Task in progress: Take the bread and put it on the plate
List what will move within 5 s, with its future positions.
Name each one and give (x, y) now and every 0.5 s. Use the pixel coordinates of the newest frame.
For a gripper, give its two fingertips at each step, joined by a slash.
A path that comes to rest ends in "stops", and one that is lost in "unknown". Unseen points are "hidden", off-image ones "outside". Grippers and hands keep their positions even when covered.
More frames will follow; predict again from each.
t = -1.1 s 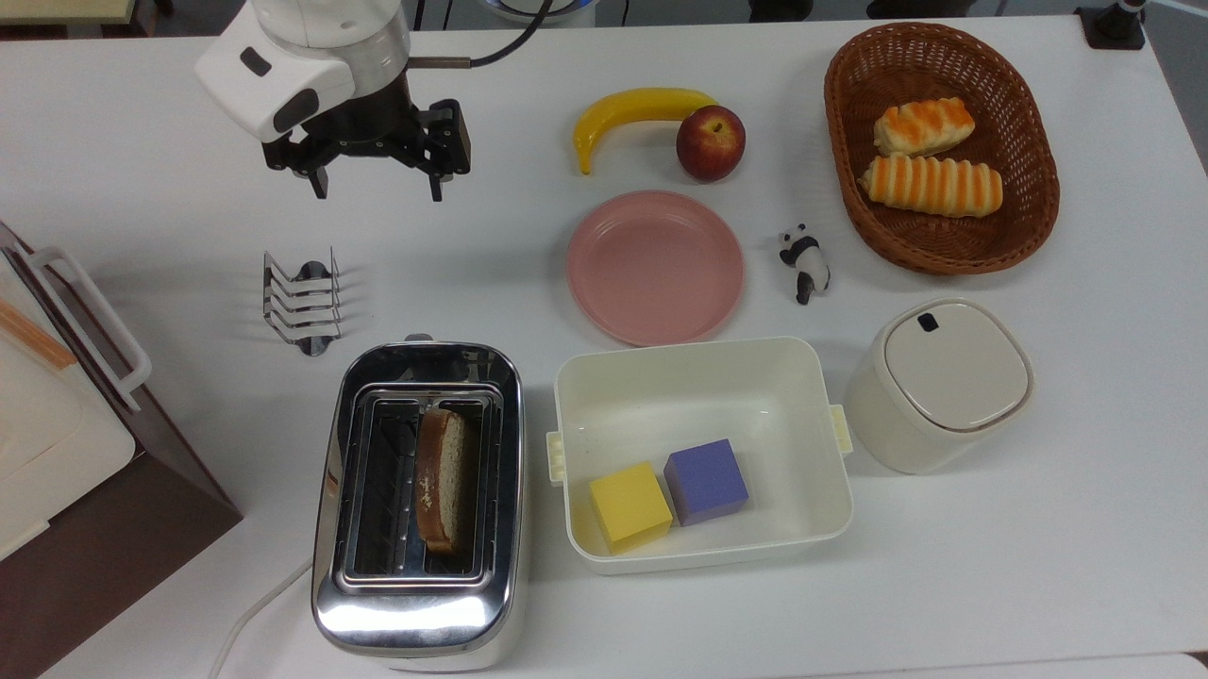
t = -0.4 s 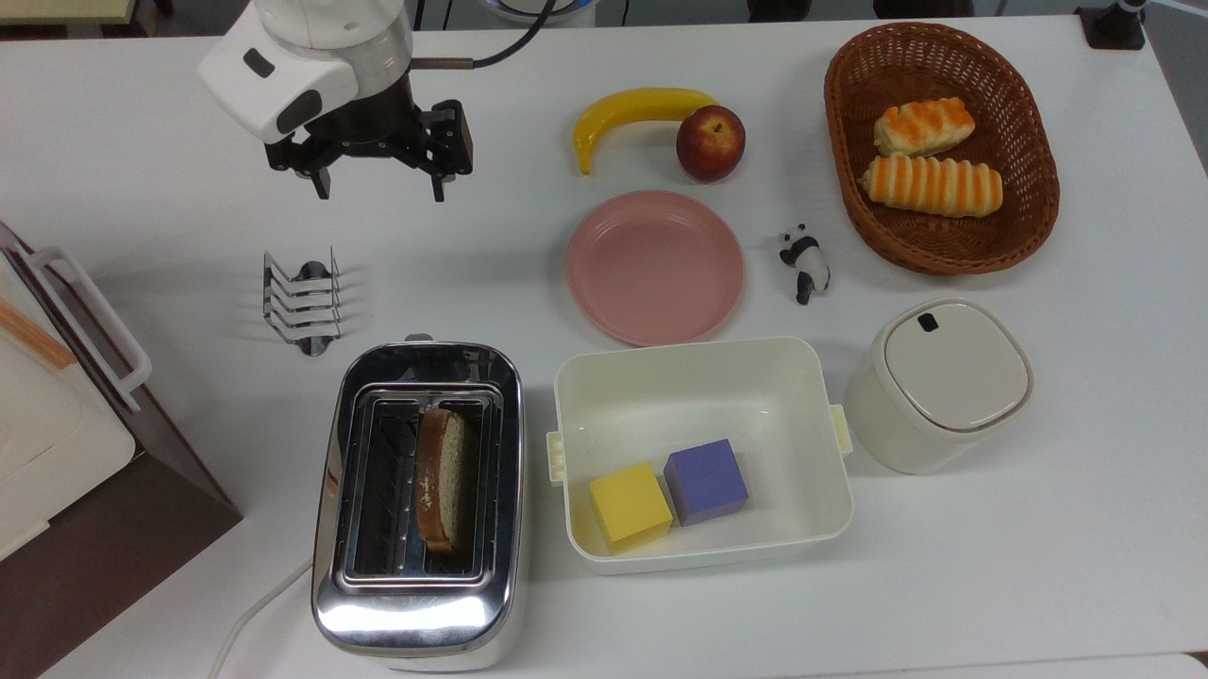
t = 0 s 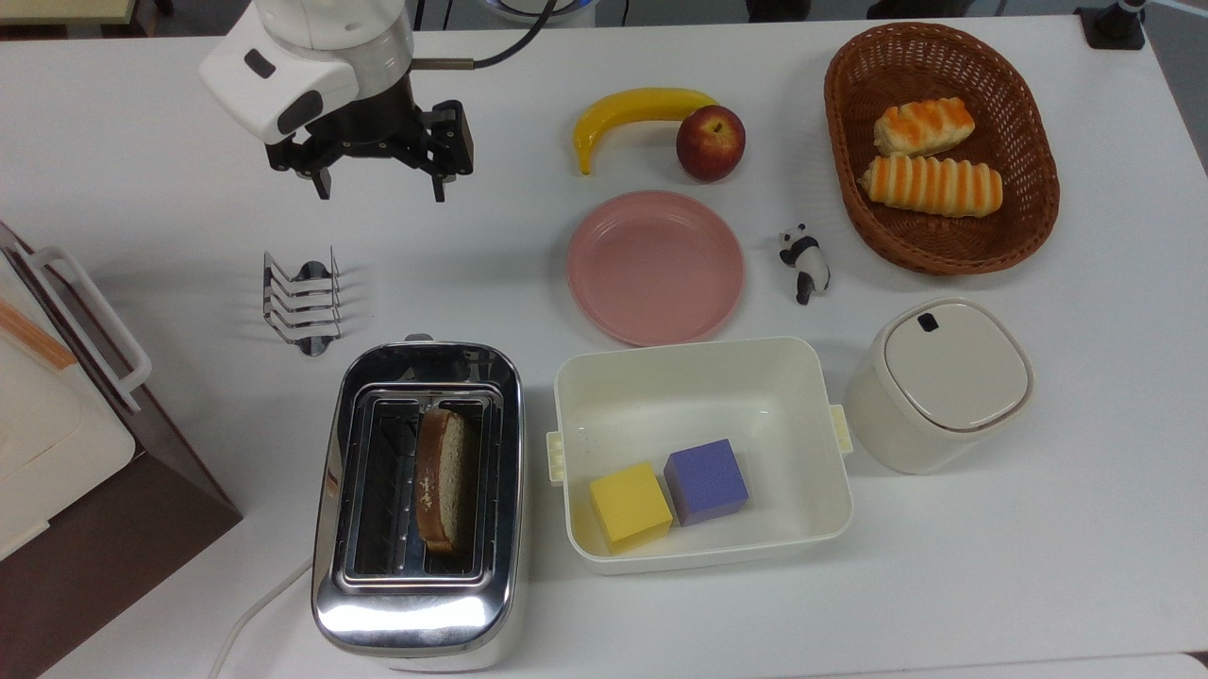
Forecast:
slice of bread: (444, 481) (444, 481) (444, 481) (444, 481) (444, 481) (444, 481) (449, 483) (454, 483) (446, 470) (431, 404) (451, 249)
gripper: (331, 192)/(436, 195) (331, 194)/(436, 203) (340, 251)/(446, 263) (354, 339)/(457, 358) (414, 396)/(520, 412) (418, 432)/(522, 448) (440, 451)/(503, 460) (452, 457)/(468, 460) (441, 429)/(455, 430) (409, 365)/(423, 366) (436, 226)/(450, 226)

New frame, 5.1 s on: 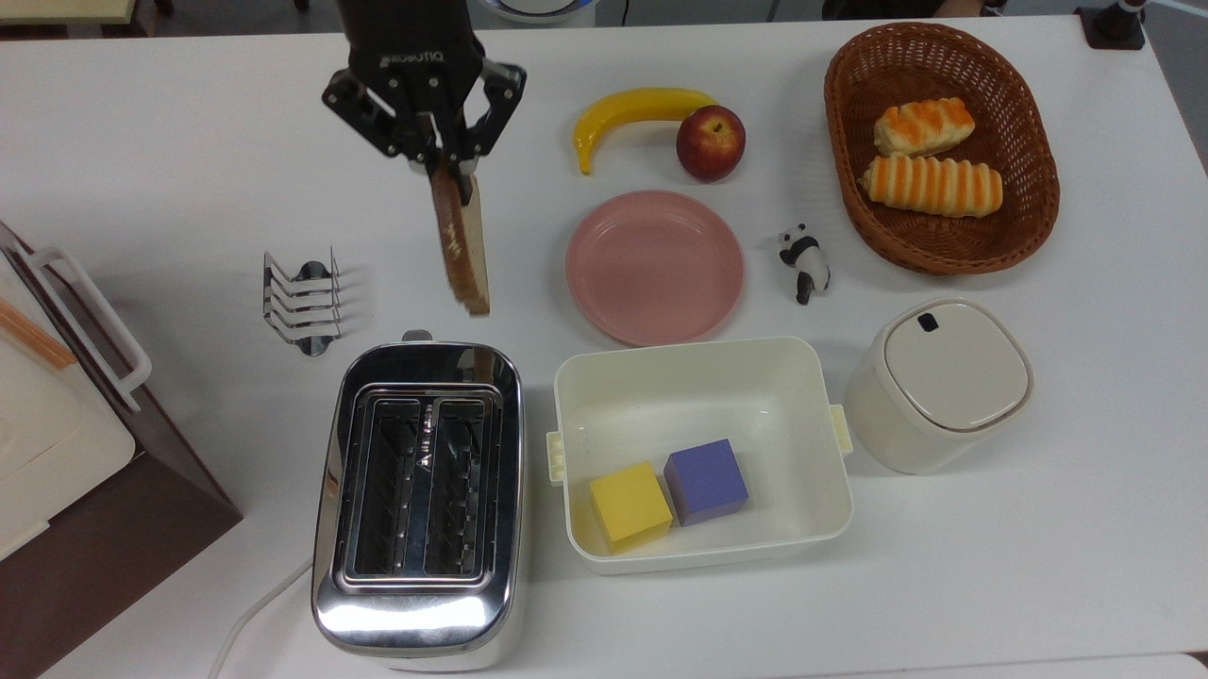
slice of bread: (455, 219) (483, 187) (514, 147) (555, 118) (591, 183) (617, 256) (641, 271) (673, 272) (701, 277) stops
gripper: (445, 203)/(459, 203) (477, 171)/(490, 170) (501, 116)/(515, 114) (552, 73)/(565, 70) (592, 165)/(603, 163) (625, 253)/(635, 250) (650, 265)/(663, 261) (631, 260)/(709, 233) (627, 233)/(714, 203) (530, 180)/(630, 159) (367, 148)/(475, 144)

